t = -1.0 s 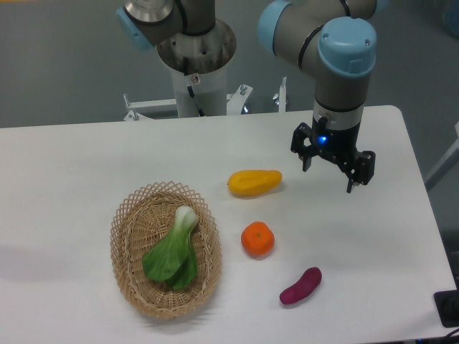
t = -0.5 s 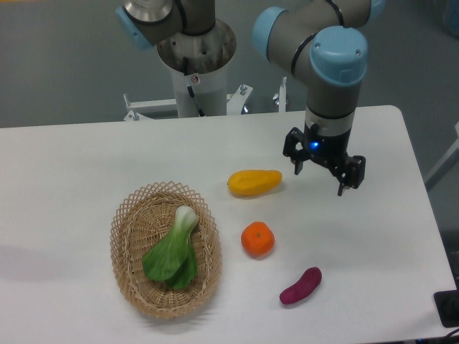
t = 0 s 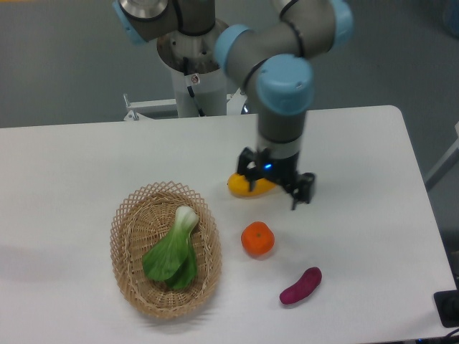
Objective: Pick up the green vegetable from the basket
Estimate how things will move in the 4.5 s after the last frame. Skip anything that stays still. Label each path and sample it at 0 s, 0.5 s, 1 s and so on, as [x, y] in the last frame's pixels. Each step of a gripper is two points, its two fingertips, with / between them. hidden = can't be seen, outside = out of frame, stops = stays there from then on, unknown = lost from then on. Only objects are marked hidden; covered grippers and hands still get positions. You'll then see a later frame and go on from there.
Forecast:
green bok choy: [172, 252] [172, 252] [172, 252] [172, 252] [174, 254] [178, 258] [186, 259] [242, 253] [305, 233] [372, 201]
gripper: [295, 203]/[257, 186] [220, 223]/[182, 210] [198, 234]/[164, 220] [197, 240]/[164, 226] [203, 240]/[174, 229] [196, 239]/[183, 234] [198, 239]/[185, 234] [245, 234]/[229, 229] [327, 210]/[310, 204] [396, 179]/[379, 172]

